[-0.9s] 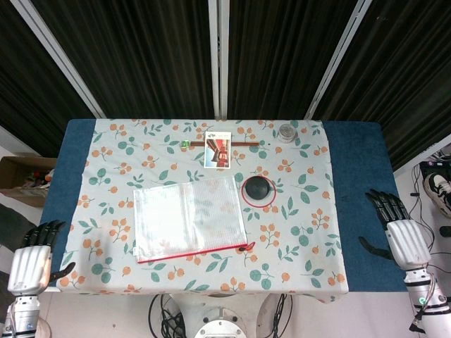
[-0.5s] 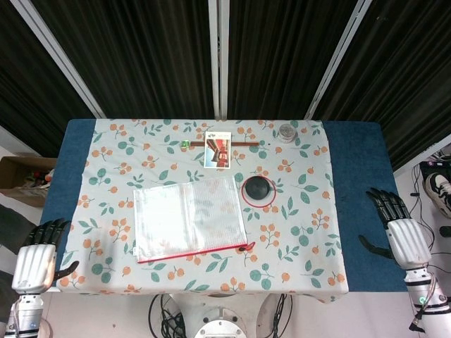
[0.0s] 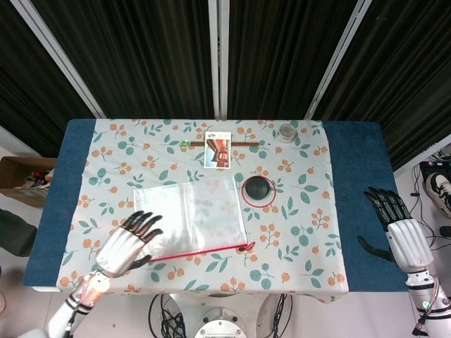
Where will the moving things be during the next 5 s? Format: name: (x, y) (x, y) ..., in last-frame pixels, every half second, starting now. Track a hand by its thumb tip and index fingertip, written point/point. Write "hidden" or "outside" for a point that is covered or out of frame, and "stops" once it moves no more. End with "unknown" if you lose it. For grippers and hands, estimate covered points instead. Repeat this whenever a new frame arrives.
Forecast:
clear mesh pouch with red zipper: (190, 219) (190, 219) (190, 219) (188, 218) (188, 218) (188, 218) (188, 218) (188, 218) (186, 217) (178, 215) (170, 216)
left robot hand: (150, 257)/(162, 231) (207, 257)/(225, 239) (229, 251)/(246, 234) (243, 249)/(257, 234) (247, 248)/(260, 231) (251, 247)/(262, 231) (253, 246)/(262, 234) (252, 242)/(258, 232) (231, 232)/(231, 222) (203, 224)/(200, 217) (188, 220)/(184, 215)
right robot hand: (357, 237)/(364, 192) (356, 234)/(362, 190) (364, 233)/(371, 189) (368, 234)/(377, 189) (370, 233)/(381, 188) (372, 232)/(383, 187) (372, 232)/(383, 187) (367, 230)/(376, 186) (333, 226)/(332, 181) (271, 222)/(253, 190) (224, 221)/(203, 201)

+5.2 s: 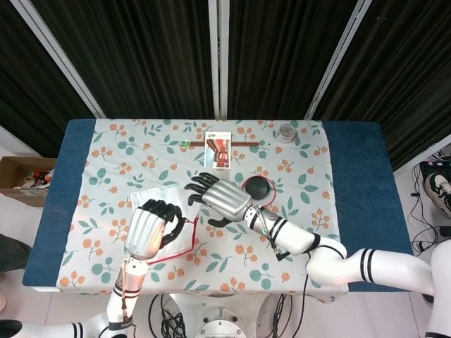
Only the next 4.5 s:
clear mesh pouch with red zipper: (168, 216) (167, 215) (168, 211) (175, 201) (182, 195) (195, 190) (203, 187) (209, 195) (216, 214) (228, 225)
left robot hand: (185, 220)/(180, 215) (179, 219)/(174, 215) (174, 221)/(170, 217) (169, 226)/(166, 222) (163, 228)/(161, 224) (155, 226)/(153, 222) (147, 225)/(145, 219) (147, 225)/(142, 199) (113, 215)/(101, 175) (81, 223)/(65, 186)
right robot hand: (209, 221)/(190, 204) (196, 214)/(191, 208) (185, 205)/(182, 200) (182, 197)/(180, 193) (185, 195)/(183, 190) (193, 191)/(191, 187) (199, 185)/(197, 180) (202, 199)/(199, 194) (244, 234)/(237, 230) (291, 239)/(269, 196)

